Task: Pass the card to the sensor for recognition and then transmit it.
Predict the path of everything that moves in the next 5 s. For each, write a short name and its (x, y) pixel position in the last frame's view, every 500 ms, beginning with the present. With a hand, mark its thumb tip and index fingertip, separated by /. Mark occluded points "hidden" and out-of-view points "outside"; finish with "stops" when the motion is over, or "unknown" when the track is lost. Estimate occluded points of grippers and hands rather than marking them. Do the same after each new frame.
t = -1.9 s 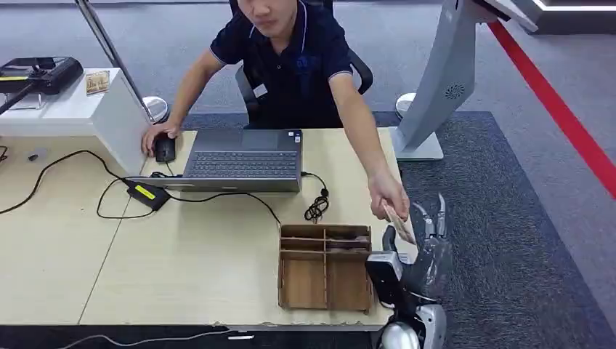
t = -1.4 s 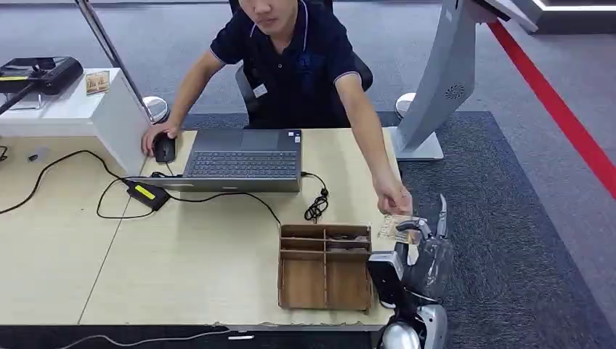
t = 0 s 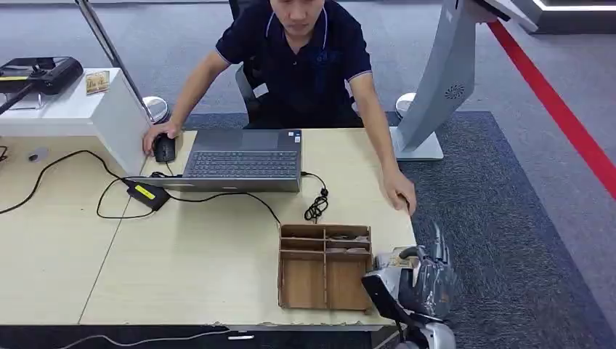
beige printed card: (398, 260) (403, 266) (405, 267) (405, 269) (402, 272) (400, 272) (395, 267) (385, 251) (368, 244) (355, 224) (355, 197)
robot hand: (405, 265)/(400, 255) (407, 272)/(401, 264) (407, 273)/(400, 265) (407, 275)/(400, 267) (404, 277)/(398, 269) (402, 277)/(395, 269) (399, 273)/(392, 265) (389, 258)/(383, 248) (373, 254)/(366, 243) (354, 252)/(367, 224) (337, 251)/(372, 205)
human hand on the right: (398, 208)/(411, 214) (398, 208)/(411, 214) (398, 208)/(411, 214) (398, 208)/(411, 214) (398, 208)/(411, 214) (398, 208)/(411, 214) (398, 208)/(411, 214) (398, 202)/(412, 208) (354, 210)/(369, 227) (336, 199)/(348, 217) (339, 182)/(347, 196)

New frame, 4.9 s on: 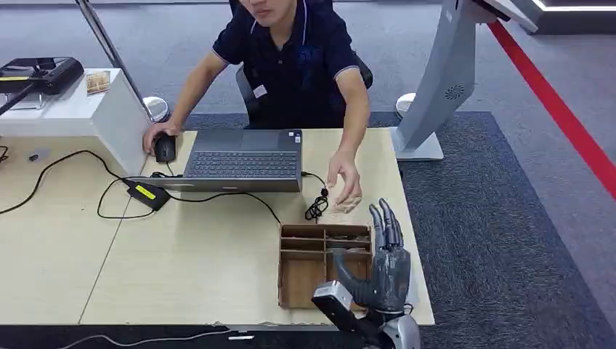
beige printed card: (346, 203) (388, 172) (388, 172) (389, 170) (390, 170) (390, 171) (382, 173) (381, 174) (379, 171) (378, 167) (377, 165)
robot hand: (338, 251)/(372, 205) (334, 252)/(372, 205) (331, 255)/(363, 206) (332, 258)/(360, 209) (339, 253)/(347, 224) (338, 253)/(346, 224) (339, 253)/(348, 226) (339, 253)/(346, 230) (337, 253)/(344, 231) stops
human hand on the left: (176, 135)/(152, 153) outside outside outside outside outside (318, 105)/(316, 116) (309, 107)/(307, 121) stops
human hand on the right: (329, 186)/(338, 202) (376, 164)/(382, 171) (377, 164)/(382, 170) (379, 162)/(383, 168) (379, 161)/(384, 168) (379, 162)/(384, 169) (375, 163)/(378, 170) (375, 163)/(379, 170) (377, 163)/(382, 167) (379, 162)/(385, 163) (379, 161)/(385, 162)

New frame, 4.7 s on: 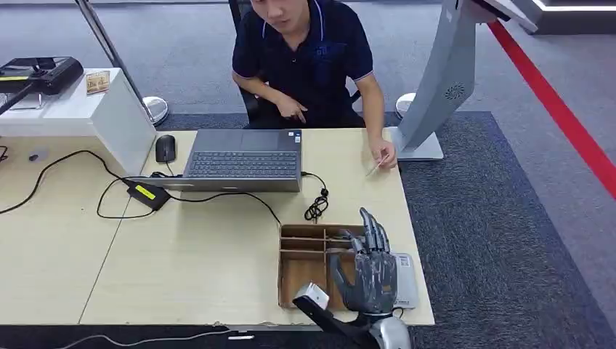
beige printed card: (377, 166) (376, 165) (376, 165) (376, 166) (375, 166) (375, 164) (376, 163) (386, 162) (419, 156) (426, 179) (409, 195)
yellow printed card: (346, 245) (346, 245) (346, 245) (346, 245) (346, 245) (347, 246) (355, 238) (406, 210) (490, 215) (460, 217) (425, 217)
robot hand: (334, 255)/(343, 231) (332, 253)/(340, 231) (333, 253)/(339, 232) (335, 254)/(339, 234) (338, 255)/(342, 237) (344, 251)/(342, 242) (357, 245)/(352, 237) (427, 227)/(413, 221) (514, 240)/(499, 228) (483, 237)/(467, 227) (446, 234)/(430, 226)
human hand on the right: (379, 162)/(386, 162) (379, 161)/(385, 163) (379, 161)/(385, 163) (379, 161)/(385, 164) (378, 161)/(384, 164) (378, 160)/(383, 164) (379, 159)/(383, 163) (392, 158)/(393, 164) (440, 155)/(436, 163) (442, 171)/(454, 173) (425, 198)/(438, 201)

